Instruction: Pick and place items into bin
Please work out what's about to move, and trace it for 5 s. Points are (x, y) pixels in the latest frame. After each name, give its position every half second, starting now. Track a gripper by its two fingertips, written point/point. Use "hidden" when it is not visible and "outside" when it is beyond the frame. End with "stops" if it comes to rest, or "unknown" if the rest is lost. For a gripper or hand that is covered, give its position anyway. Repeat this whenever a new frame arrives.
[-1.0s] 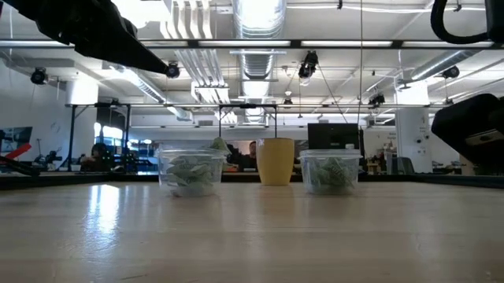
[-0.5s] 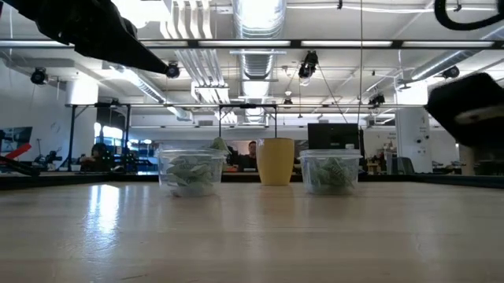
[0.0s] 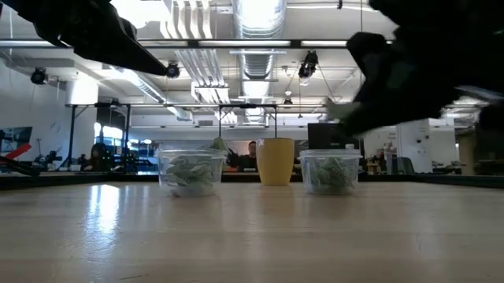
green leaf: (341, 109) (329, 119) (321, 132) (330, 153) stops
robot's left gripper: (165, 72)/(163, 72) (163, 75)/(161, 75) (163, 75)/(160, 76) (163, 75)/(160, 76) (185, 31)/(184, 26) outside (200, 12)/(199, 10) (157, 34)/(153, 31) (143, 47)/(139, 45) (129, 61)/(123, 59) (124, 78)/(116, 76)
robot's right gripper: (346, 132)/(344, 130) (318, 130)/(318, 128) (325, 139)/(324, 138) (327, 138)/(323, 130) (326, 50)/(323, 49) outside outside (405, 1)/(395, 8) (406, 21)/(396, 27) (403, 40)/(394, 45) (401, 47)/(392, 51)

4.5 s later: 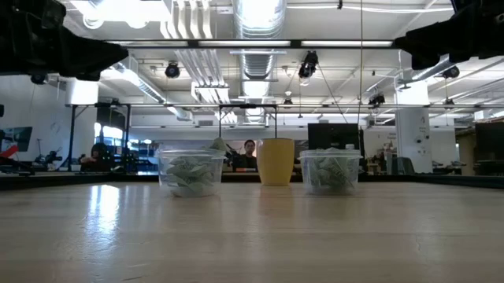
robot's left gripper: (129, 61)/(123, 59) (124, 78)/(116, 76) (122, 80)/(113, 78) (122, 82)/(113, 80) (121, 87)/(111, 86) (120, 83)/(110, 80) (123, 76)/(114, 73) stops
robot's right gripper: (403, 40)/(394, 45) (401, 47)/(392, 51) (400, 43)/(393, 48) (400, 72)/(393, 74) stops

